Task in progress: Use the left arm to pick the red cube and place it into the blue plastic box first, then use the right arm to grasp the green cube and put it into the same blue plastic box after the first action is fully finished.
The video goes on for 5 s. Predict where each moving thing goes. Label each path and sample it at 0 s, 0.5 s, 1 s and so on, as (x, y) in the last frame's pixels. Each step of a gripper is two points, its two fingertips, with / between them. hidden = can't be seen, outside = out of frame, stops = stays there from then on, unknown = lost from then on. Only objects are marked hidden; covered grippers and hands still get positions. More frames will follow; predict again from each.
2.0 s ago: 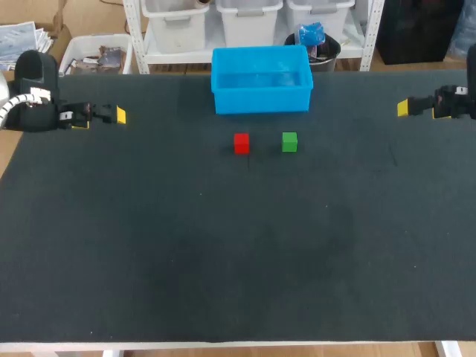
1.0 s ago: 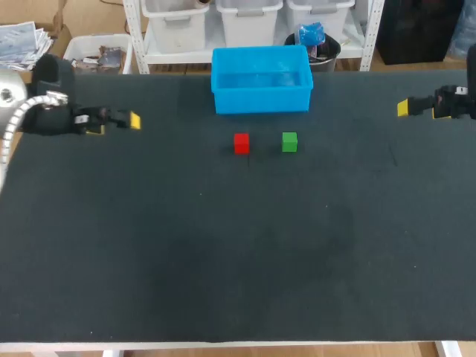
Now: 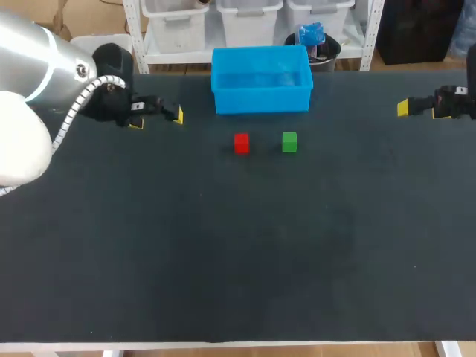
red cube: (242, 144) (242, 144) (242, 144) (242, 144) (242, 144) (242, 144) (242, 144) (242, 144) (242, 144) (245, 120) (241, 92)
left gripper: (182, 118)/(143, 125) (227, 111)/(185, 116) (242, 109)/(197, 110) (248, 115)/(204, 117) (256, 125)/(212, 126) (264, 134)/(220, 135) (263, 143)/(220, 145) (258, 146)/(226, 148) (251, 147)/(232, 148) (253, 123)/(237, 124) (251, 97)/(234, 96)

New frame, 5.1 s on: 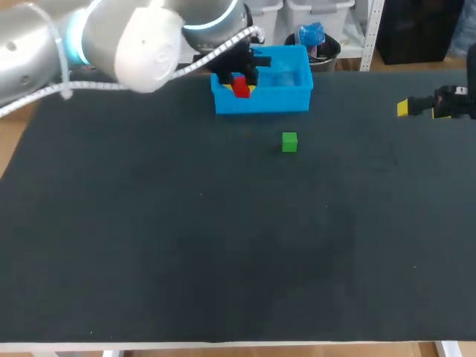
red cube: (240, 87) (235, 88) (232, 89) (231, 77) (235, 70) (240, 63) (241, 69) (242, 78) (242, 86) stops
left gripper: (250, 91)/(233, 91) (242, 95)/(226, 90) (239, 95)/(223, 89) (238, 82)/(223, 77) (242, 74)/(228, 70) (247, 66)/(233, 62) (252, 62)/(232, 57) (258, 60)/(229, 53) (259, 59)/(224, 51) (240, 71)/(209, 59) (217, 86)/(188, 72)

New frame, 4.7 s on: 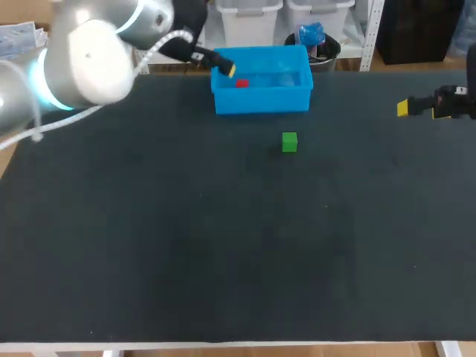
left gripper: (232, 75)/(202, 62) (208, 93)/(179, 79) (183, 110)/(156, 96) (159, 128)/(132, 112) stops
right gripper: (398, 110)/(434, 114) (396, 112)/(432, 116) (394, 114)/(430, 117) (393, 116)/(428, 119) (364, 119)/(402, 120) (335, 121)/(375, 120) (306, 124)/(349, 121) (285, 130)/(326, 128) (267, 136)/(309, 134) (272, 142)/(312, 139) (277, 142)/(315, 138)

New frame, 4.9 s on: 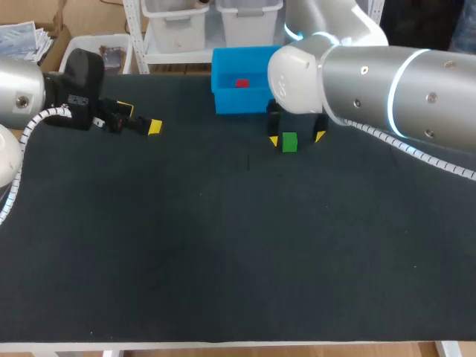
green cube: (289, 142) (291, 121) (293, 100) (293, 86) (291, 82) (290, 77) (289, 74) hidden hidden hidden hidden
right gripper: (276, 146)/(316, 142) (279, 125)/(311, 121) (282, 105)/(305, 101) (283, 90)/(301, 87) (282, 85)/(300, 82) (281, 80)/(298, 77) (281, 76)/(298, 74) (281, 76)/(298, 74) (279, 76)/(300, 75) (276, 76)/(307, 76) (277, 75)/(312, 77)

